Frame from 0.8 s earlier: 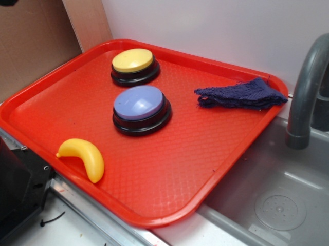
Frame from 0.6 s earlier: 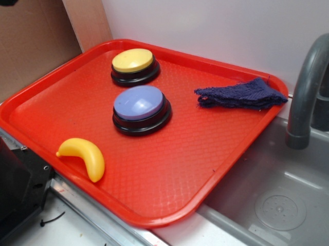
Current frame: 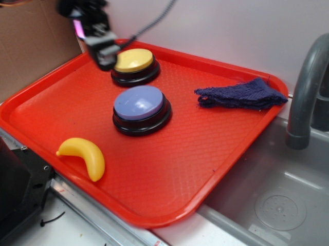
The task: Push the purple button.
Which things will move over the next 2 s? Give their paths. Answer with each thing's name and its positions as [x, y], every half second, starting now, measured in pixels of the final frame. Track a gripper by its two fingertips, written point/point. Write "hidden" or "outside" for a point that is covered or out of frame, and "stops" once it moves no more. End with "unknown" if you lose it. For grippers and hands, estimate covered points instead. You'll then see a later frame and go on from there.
robot's right gripper: [91, 40]/[109, 61] [135, 80]/[146, 101] [138, 86]/[148, 106] [123, 74]/[133, 95] [114, 61]/[126, 80]

